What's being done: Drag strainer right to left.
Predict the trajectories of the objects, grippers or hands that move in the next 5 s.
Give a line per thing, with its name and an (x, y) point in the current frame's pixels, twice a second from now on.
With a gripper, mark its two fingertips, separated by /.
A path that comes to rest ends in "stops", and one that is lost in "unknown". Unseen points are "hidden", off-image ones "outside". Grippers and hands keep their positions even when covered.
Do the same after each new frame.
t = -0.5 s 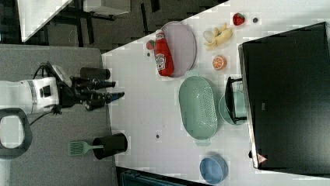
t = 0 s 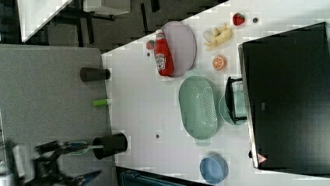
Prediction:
green oval strainer: (199, 108) (199, 108) (199, 108) (198, 108) (197, 108) (190, 110) (178, 114) (164, 115) (153, 115) (148, 117) (142, 118)
robot gripper: (88, 144)/(102, 172) (132, 129)/(142, 153) (176, 114)/(182, 135) (189, 107)/(194, 128) (193, 104)/(196, 124) (190, 104)/(191, 124) (179, 107)/(180, 127) (164, 107)/(167, 126) (152, 107)/(155, 125) (146, 109)/(148, 126) (139, 111)/(141, 127)

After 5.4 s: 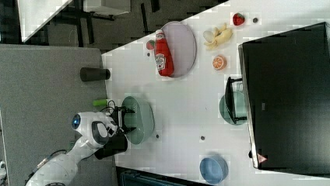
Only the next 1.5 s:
robot gripper: (135, 112)/(136, 128) (135, 113)/(138, 129) (129, 107)/(133, 123) (101, 79)/(111, 98)

